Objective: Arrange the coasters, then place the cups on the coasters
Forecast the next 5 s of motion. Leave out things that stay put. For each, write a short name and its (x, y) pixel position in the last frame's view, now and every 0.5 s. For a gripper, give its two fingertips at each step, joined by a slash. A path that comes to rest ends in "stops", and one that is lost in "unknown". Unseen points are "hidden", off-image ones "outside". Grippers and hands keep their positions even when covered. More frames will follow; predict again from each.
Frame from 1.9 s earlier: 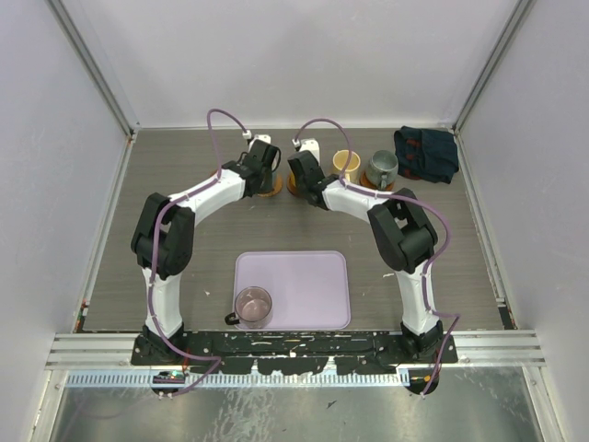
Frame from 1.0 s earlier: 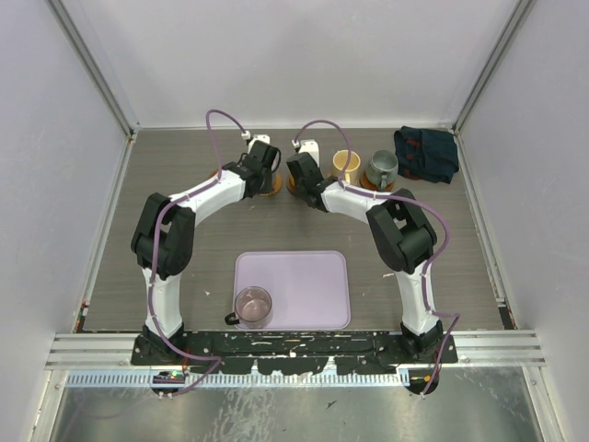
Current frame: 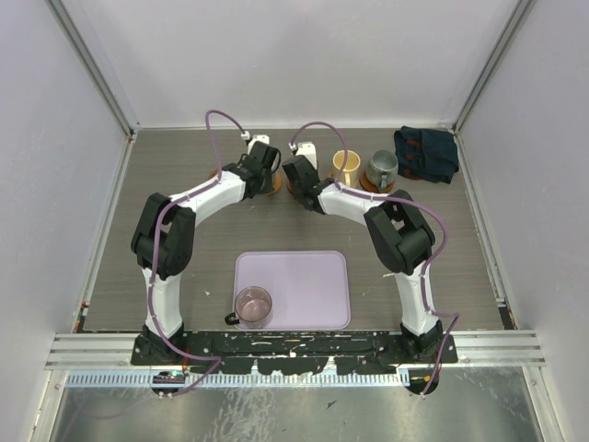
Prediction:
robot's left gripper: (260, 186)/(263, 186) (260, 186)/(263, 186) (255, 188)/(266, 188) (246, 188)/(271, 187) (228, 190)/(259, 188) (213, 248)/(246, 254) (214, 283)/(243, 291) (223, 305)/(251, 315) (220, 305)/(250, 315) (230, 304)/(254, 313) (232, 307)/(257, 319)
robot's right gripper: (302, 189)/(307, 188) (299, 190)/(311, 188) (298, 189)/(313, 187) (300, 186)/(315, 185) (309, 184)/(327, 183) (342, 188)/(361, 191) (346, 194)/(365, 197) (348, 193)/(367, 196) (347, 197)/(364, 200) (346, 200)/(363, 203) (347, 205)/(364, 208)

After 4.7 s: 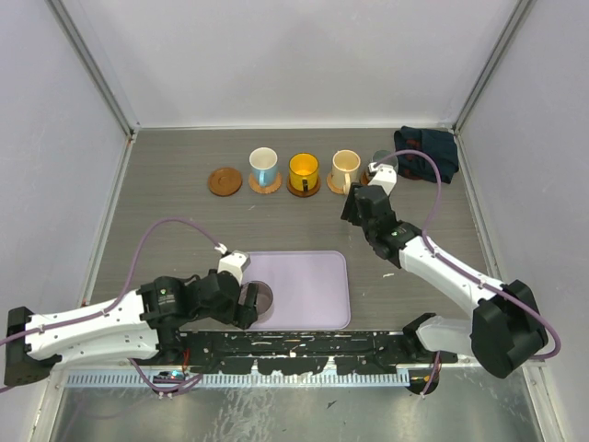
mauve mug with black handle: (253, 303) (253, 301) (253, 299) (254, 293) (255, 286) (250, 266) (233, 238) (218, 210) (220, 187) (221, 173) (222, 172)
robot's left gripper: (232, 305)/(257, 316) (231, 308)/(257, 320) (230, 310)/(248, 317) (239, 307)/(249, 311) (246, 300)/(250, 302) (242, 281)/(246, 283) (224, 249)/(229, 249) (213, 229)/(218, 229) (215, 197)/(220, 197) (219, 183)/(223, 182) (218, 185)/(222, 185)
robot's right gripper: (347, 204)/(364, 206) (347, 205)/(363, 208) (351, 203)/(368, 207) (352, 205)/(368, 208) (356, 229)/(368, 231) (352, 241)/(364, 242) (339, 244)/(350, 244) (333, 236)/(343, 235) (335, 228)/(345, 227) (352, 213)/(362, 214) (395, 205)/(411, 209)

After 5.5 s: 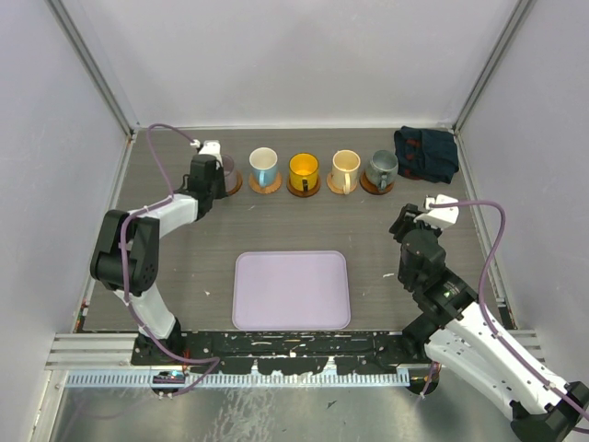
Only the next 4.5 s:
robot's left gripper: (217, 185)/(221, 185) (216, 180)/(220, 180) (217, 181)/(221, 181) (217, 181)/(221, 181) (211, 179)/(226, 177) (205, 174)/(227, 171) (168, 175)/(201, 165) (140, 201)/(172, 183) (146, 213)/(177, 195) (142, 216)/(173, 197)
robot's right gripper: (403, 207)/(420, 212) (403, 208)/(419, 213) (402, 208)/(418, 213) (401, 209)/(417, 213) (399, 209)/(416, 213) (399, 209)/(415, 213) (412, 204)/(432, 212) (444, 198)/(465, 215) (449, 201)/(467, 221) (449, 201)/(466, 221)

